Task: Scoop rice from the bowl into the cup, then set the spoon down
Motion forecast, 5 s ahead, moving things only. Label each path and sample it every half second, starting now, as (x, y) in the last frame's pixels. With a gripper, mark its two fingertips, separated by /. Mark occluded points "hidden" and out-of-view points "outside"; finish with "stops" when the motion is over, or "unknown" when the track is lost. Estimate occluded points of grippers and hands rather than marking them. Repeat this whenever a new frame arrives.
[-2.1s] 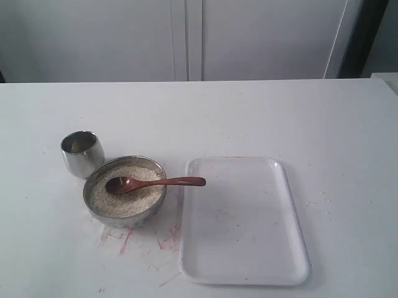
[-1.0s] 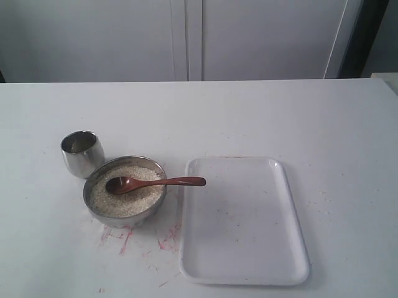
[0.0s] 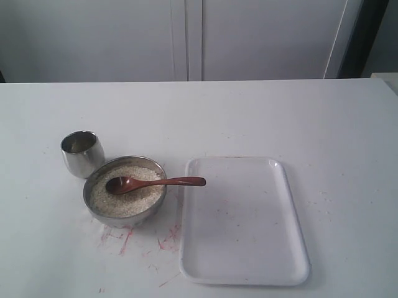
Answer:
robot's right gripper: outside outside outside outside outside outside outside (277, 117)/(278, 117) (259, 177)/(259, 177) (229, 187)/(233, 188) (198, 170)/(220, 188)

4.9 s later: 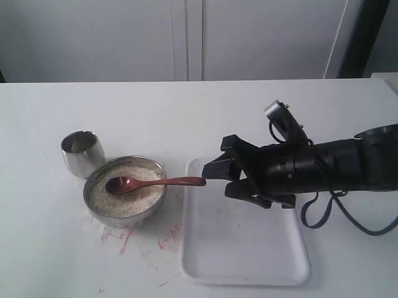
brown wooden spoon: (155, 183) (155, 183) (155, 183) (155, 183) (155, 183) (155, 182) (154, 181) (153, 177) (157, 172) (161, 170) (171, 166)
robot's right gripper: (202, 172)/(224, 190) (190, 168)/(210, 187) (185, 171)/(204, 190) (167, 165)/(186, 184) (166, 168)/(185, 186) (167, 172)/(177, 183) (166, 173)/(170, 177) (162, 174)/(166, 178) (163, 159)/(167, 162) (165, 166)/(169, 166) (168, 152)/(173, 150)

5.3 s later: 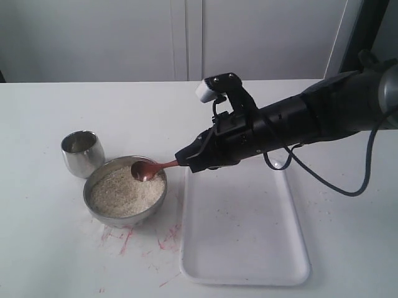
brown wooden spoon: (178, 163) (170, 171) (165, 176) (160, 176) (155, 175) (157, 172) (157, 172) (153, 170) (158, 160) (159, 154) (158, 144)
robot's right gripper: (176, 161)/(180, 158) (176, 166)/(180, 163) (165, 174)/(170, 173) (158, 178)/(163, 179) (153, 170)/(158, 172) (165, 163)/(169, 166) (164, 163)/(169, 166) (169, 158)/(173, 163) (173, 155)/(175, 159) (177, 145)/(180, 150) (177, 137)/(179, 142)

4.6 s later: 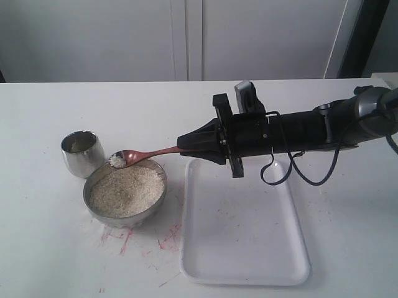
brown wooden spoon: (159, 153) (157, 141) (146, 129) (135, 117) (123, 108) (113, 110) (112, 106) (107, 109) (108, 116) (109, 121) (108, 121)
robot's right gripper: (177, 144)/(179, 149) (176, 134)/(178, 139) (157, 109)/(159, 114) (149, 109)/(151, 114) (142, 98)/(144, 104) (132, 104)/(135, 109) (129, 94)/(132, 99) (121, 103)/(124, 107) (123, 113)/(127, 117) stops

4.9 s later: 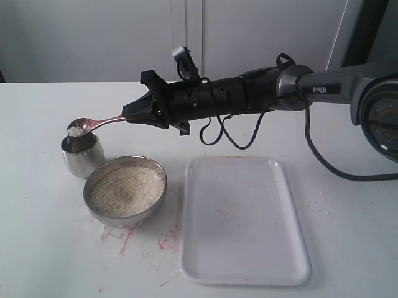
brown wooden spoon: (108, 121) (108, 121) (109, 122) (110, 124) (112, 123) (111, 122) (105, 113) (112, 88) (137, 60) (191, 65) (221, 118)
robot's right gripper: (123, 114)/(127, 117) (123, 115)/(126, 117) (123, 117)/(127, 119) (123, 117)/(127, 118) (125, 118)/(129, 118) (125, 118)/(128, 118) (122, 116)/(126, 115) (119, 89)/(122, 92) (153, 47)/(156, 51) (200, 54)/(202, 58) (234, 121)/(238, 124)

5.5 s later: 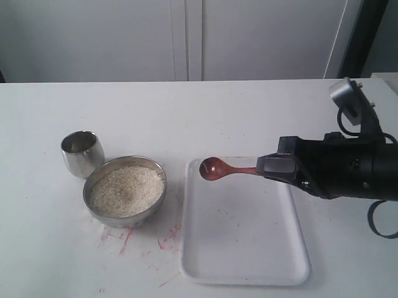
brown wooden spoon: (252, 171) (263, 173) (268, 175) (257, 188) (248, 193) (241, 195) (219, 219) stops
robot's right gripper: (255, 164)/(260, 166) (266, 173)/(271, 176) (271, 163)/(276, 167) (263, 179)/(267, 183) (253, 185)/(257, 189) (251, 180)/(259, 187) (250, 179)/(263, 190) (246, 167)/(249, 169) (258, 115)/(258, 115) (297, 124)/(297, 123) (375, 152)/(375, 152)

